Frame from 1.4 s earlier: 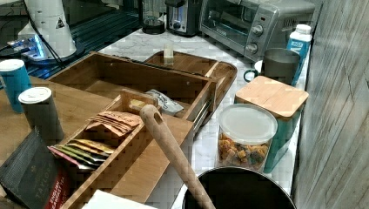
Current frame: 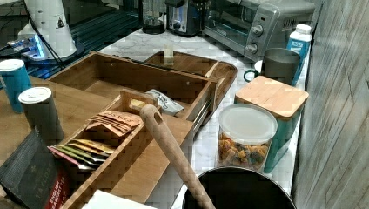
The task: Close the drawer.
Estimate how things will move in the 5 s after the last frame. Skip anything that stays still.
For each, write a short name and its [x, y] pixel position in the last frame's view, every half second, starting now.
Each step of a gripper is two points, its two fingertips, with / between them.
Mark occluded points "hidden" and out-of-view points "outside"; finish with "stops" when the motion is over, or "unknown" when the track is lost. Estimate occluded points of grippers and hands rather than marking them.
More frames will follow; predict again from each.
wooden drawer: [137, 88] [137, 88] [137, 88] [137, 88] [137, 88] [135, 90] [124, 100] hidden hidden hidden hidden
robot gripper: [196, 21]/[200, 22] [192, 38]/[197, 39] [188, 51]/[192, 52] [181, 59]/[185, 60] [174, 67]/[178, 68] [167, 75]/[171, 76] [158, 84]/[163, 85] [151, 92]/[156, 93] [144, 99]/[149, 101] [138, 106]/[143, 107] [138, 106]/[143, 107]

